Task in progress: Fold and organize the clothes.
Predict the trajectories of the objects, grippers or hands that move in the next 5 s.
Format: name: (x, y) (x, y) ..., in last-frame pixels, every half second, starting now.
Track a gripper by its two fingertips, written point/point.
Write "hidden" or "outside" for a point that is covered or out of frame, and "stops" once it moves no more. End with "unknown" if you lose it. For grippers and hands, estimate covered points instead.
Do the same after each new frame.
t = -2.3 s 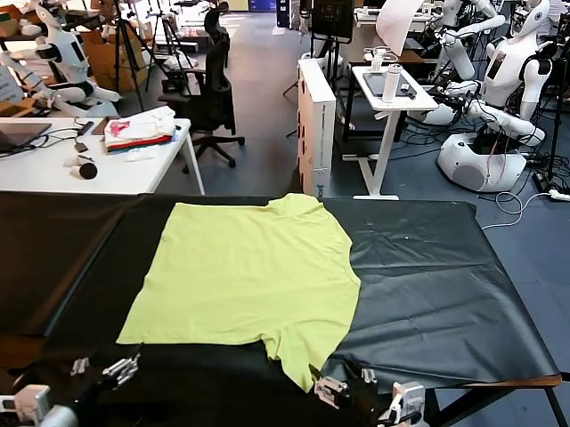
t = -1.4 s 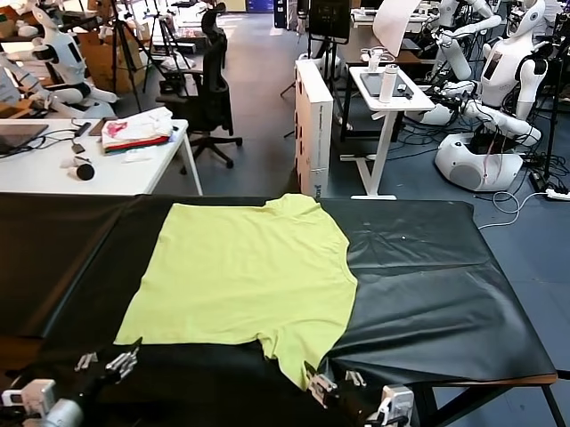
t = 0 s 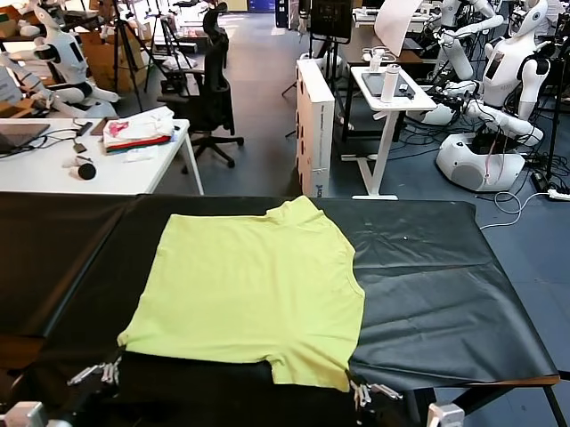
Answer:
lime green T-shirt: (253, 290) (255, 279) (254, 266) (253, 262) (252, 259) (252, 259) (252, 259) (252, 259) (256, 266) (260, 280) (261, 289)
robot's left gripper: (127, 344)/(131, 343) (138, 306)/(141, 305) (140, 284)/(143, 284) (136, 280)/(139, 280) (135, 281)/(141, 280) (116, 294)/(151, 289) (122, 308)/(157, 303) (140, 301)/(148, 300) (135, 312)/(138, 311) (135, 332)/(139, 332) (128, 335)/(132, 335)
robot's right gripper: (337, 337)/(334, 338) (335, 286)/(332, 286) (332, 271)/(329, 271) (335, 262)/(332, 262) (340, 265)/(325, 266) (364, 281)/(334, 291) (357, 293)/(334, 303) (351, 299)/(349, 300) (371, 308)/(368, 309) (381, 327)/(378, 328) (379, 341)/(369, 346)

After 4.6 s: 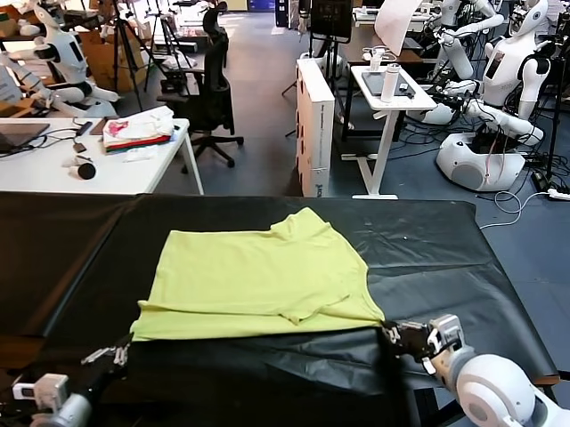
lime green T-shirt: (261, 283) (261, 290) (261, 291) (260, 291) (261, 291) (261, 291) (260, 291) (260, 291) (261, 290) (261, 286) (261, 298)
robot's left gripper: (134, 332)/(138, 332) (126, 336)/(132, 336) (104, 331)/(144, 331) (108, 276)/(145, 275) (118, 247)/(148, 240) (137, 232)/(165, 227) (154, 227)/(180, 222) (165, 230)/(184, 227) (175, 227)/(177, 227) (163, 225)/(166, 225) (164, 254)/(167, 254)
robot's right gripper: (381, 332)/(378, 333) (383, 341)/(364, 350) (383, 300)/(351, 314) (368, 247)/(339, 254) (353, 225)/(325, 231) (347, 223)/(320, 228) (342, 225)/(315, 231) (333, 228)/(316, 232) (325, 223)/(323, 223) (336, 217)/(333, 218) (352, 256)/(349, 257)

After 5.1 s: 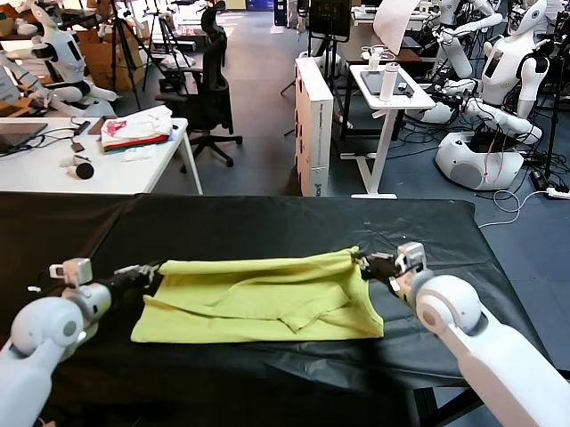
robot's left gripper: (164, 259)/(167, 259) (162, 291)/(165, 291) (155, 306)/(158, 306) (132, 305)/(159, 305) (128, 283)/(161, 280) (138, 278)/(169, 273) (154, 280)/(183, 275) (166, 276)/(171, 275) (156, 278)/(159, 277) (135, 277)/(163, 272) (137, 302)/(165, 294)
robot's right gripper: (352, 263)/(349, 264) (353, 287)/(350, 288) (353, 302)/(351, 303) (369, 276)/(339, 289) (370, 257)/(340, 264) (371, 262)/(341, 266) (363, 264)/(342, 267) (355, 265)/(352, 265) (357, 265)/(355, 266) (371, 250)/(348, 253) (396, 247)/(362, 260)

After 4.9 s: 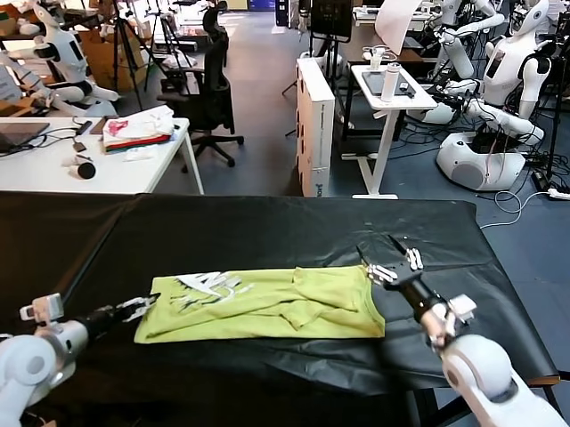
lime green T-shirt: (261, 305) (261, 305) (261, 305) (260, 305) (256, 304) (204, 305) (235, 306) (247, 303) (256, 304) stops
robot's left gripper: (133, 298)/(162, 290) (142, 308)/(168, 300) (151, 311)/(177, 303) (156, 311)/(171, 306) (159, 308)/(163, 307) (99, 291)/(104, 291) (176, 302)/(179, 301) (236, 285)/(239, 284) (281, 293)/(284, 292) (294, 297)/(297, 296) (292, 308)/(314, 301)
robot's right gripper: (389, 238)/(356, 252) (410, 264)/(375, 277) (409, 268)/(375, 281) (406, 270)/(372, 283) (406, 268)/(371, 281) (397, 268)/(363, 280) (414, 280)/(377, 291) (427, 295)/(389, 304) (425, 297)/(387, 305) (423, 297)/(386, 306) (412, 296)/(376, 306)

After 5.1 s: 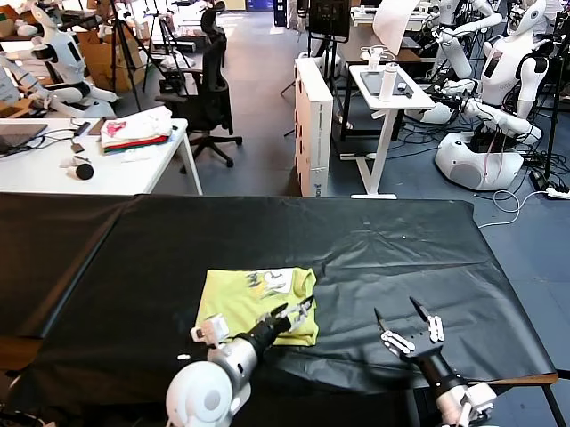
lime green T-shirt: (257, 307) (258, 307) (259, 307) (259, 307) (259, 307) (259, 307) (259, 307) (261, 308) (193, 305) (163, 293) (232, 288)
robot's left gripper: (292, 309)/(318, 301) (231, 275)/(261, 275) (183, 275)/(218, 278) (166, 281)/(201, 283) (173, 287)/(206, 285) (186, 297)/(215, 291) (199, 299)/(226, 291) (215, 297)/(219, 295) (167, 290)/(172, 290) (120, 264)/(126, 263) (263, 270)/(266, 268)
robot's right gripper: (407, 295)/(371, 307) (349, 288)/(318, 305) (326, 275)/(296, 292) (334, 272)/(303, 286) (372, 271)/(338, 283) (385, 278)/(349, 290) (386, 278)/(350, 289) (386, 278)/(349, 289) (380, 280)/(345, 290) (375, 287)/(341, 297) (377, 302)/(342, 312)

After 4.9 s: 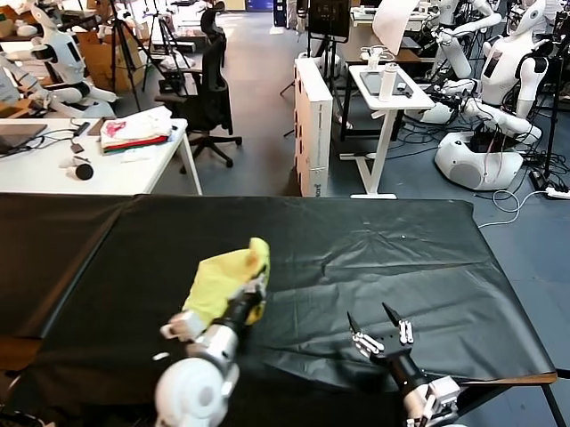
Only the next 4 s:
lime green T-shirt: (228, 286) (246, 296) (247, 296) (267, 295) (288, 293) (297, 293) stops
robot's left gripper: (241, 269)/(244, 267) (281, 282)/(302, 276) (229, 266)/(260, 263) (203, 265)/(235, 262) (189, 265)/(222, 261) (182, 265)/(215, 261) (155, 279)/(193, 278) (131, 326)/(172, 325) (124, 353)/(166, 349)
robot's right gripper: (381, 300)/(346, 309) (355, 302)/(323, 309) (316, 294)/(287, 297) (294, 295)/(289, 296) (335, 294)/(331, 295) (380, 265)/(347, 276) (431, 275)/(391, 283) (444, 338)/(401, 345) (433, 348)/(391, 355)

